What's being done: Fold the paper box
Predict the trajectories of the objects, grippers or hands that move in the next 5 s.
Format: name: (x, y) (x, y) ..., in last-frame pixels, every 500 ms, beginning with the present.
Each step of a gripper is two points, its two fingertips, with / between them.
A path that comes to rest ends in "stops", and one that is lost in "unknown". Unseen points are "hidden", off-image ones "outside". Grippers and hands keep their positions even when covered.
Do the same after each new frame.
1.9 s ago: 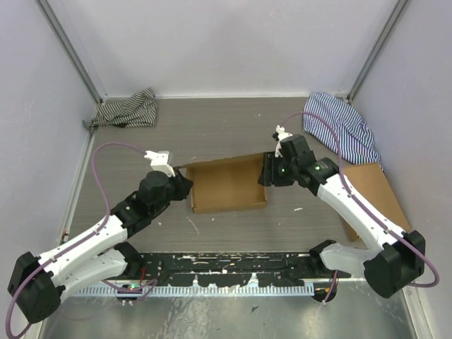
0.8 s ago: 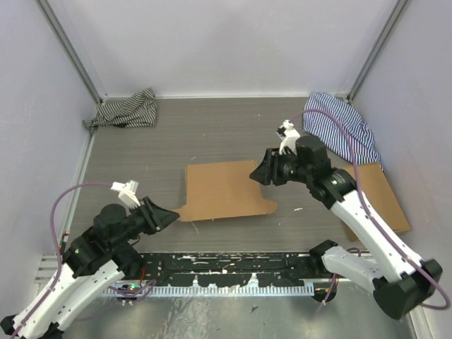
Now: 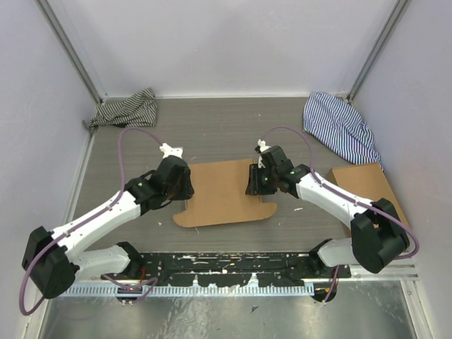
brown cardboard box: (222, 194) (223, 193) (221, 184) (219, 177) (219, 177) (218, 176) (218, 176) (217, 178) stops
robot's left gripper: (186, 191)/(192, 190) (196, 177)/(202, 177) (200, 170)/(206, 170) (194, 156)/(204, 156) (172, 187)/(192, 186) (176, 190)/(196, 189) (183, 195)/(203, 195) (184, 196)/(203, 196) (183, 200)/(202, 200) (177, 202)/(196, 202) (178, 210)/(197, 209)
robot's right gripper: (247, 192)/(255, 192) (245, 185)/(254, 185) (241, 177)/(249, 177) (236, 165)/(245, 166) (246, 183)/(268, 183) (246, 196)/(268, 193) (238, 199)/(260, 194) (238, 202)/(259, 197) stops

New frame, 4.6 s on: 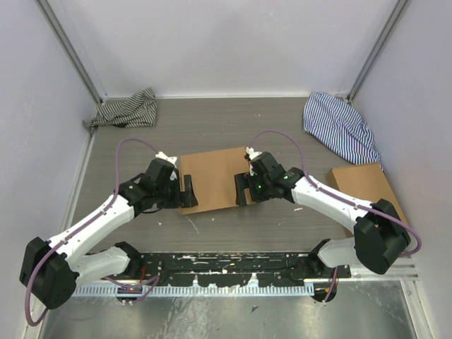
robot's left gripper: (177, 204)/(196, 203) (179, 210)/(197, 209) (180, 208)/(196, 207) (179, 210)/(196, 210) (180, 210)/(196, 209) (179, 210)/(195, 209) (180, 210)/(196, 210) (179, 212)/(194, 211) (177, 206)/(192, 205) (185, 203)/(185, 203) (195, 205)/(195, 205)
robot's right gripper: (237, 202)/(258, 197) (235, 204)/(255, 199) (235, 205)/(254, 200) (235, 205)/(254, 200) (237, 205)/(253, 200) (236, 205)/(252, 201) (237, 205)/(253, 201) (239, 207)/(252, 204) (237, 203)/(253, 198) (223, 148)/(224, 148) (214, 138)/(214, 138)

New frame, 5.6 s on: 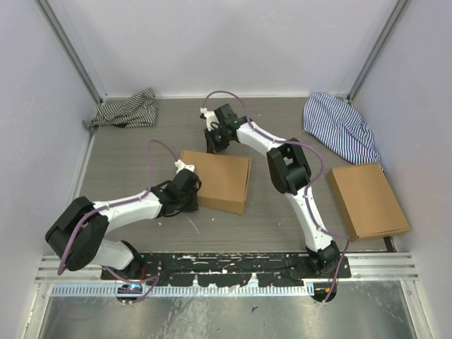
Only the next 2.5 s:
robot's left gripper: (196, 205)/(196, 205) (198, 205)/(198, 205) (199, 208)/(205, 209) (201, 196)/(213, 198) (168, 185)/(194, 186) (144, 169)/(171, 169)
robot's right gripper: (207, 157)/(208, 156) (205, 160)/(205, 159) (207, 162)/(210, 160) (211, 155)/(222, 149) (237, 155)/(259, 150) (256, 172)/(280, 169)

